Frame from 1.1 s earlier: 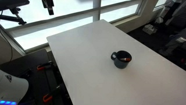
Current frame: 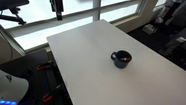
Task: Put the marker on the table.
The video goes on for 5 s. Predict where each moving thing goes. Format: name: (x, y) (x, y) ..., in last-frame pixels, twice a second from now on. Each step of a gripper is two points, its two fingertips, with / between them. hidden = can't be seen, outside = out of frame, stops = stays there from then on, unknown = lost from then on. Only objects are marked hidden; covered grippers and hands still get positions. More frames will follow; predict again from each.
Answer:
gripper: (60, 20)/(55, 12) (85, 34)/(77, 24) (86, 34)/(79, 24) (101, 45)/(99, 32) (119, 55)/(117, 43) (122, 58)/(120, 46) (133, 57)/(131, 45) (129, 51)/(129, 42) (125, 56)/(126, 48) (126, 57)/(127, 51) (126, 58)/(126, 52)

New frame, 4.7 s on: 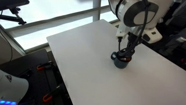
red and white marker: (124, 60) (124, 60) (124, 60) (124, 59) (124, 55) (123, 45) (115, 38) (105, 40) (101, 48) (105, 56) (107, 57)
gripper: (126, 58)/(127, 51) (125, 59)/(126, 53) (124, 60)/(125, 56) (124, 59)/(124, 57) (127, 56)/(127, 54) (129, 44)/(128, 42) (119, 36)/(118, 34) (108, 38)/(107, 36) (102, 47)/(101, 45) (108, 55)/(106, 53) (110, 55)/(108, 55)

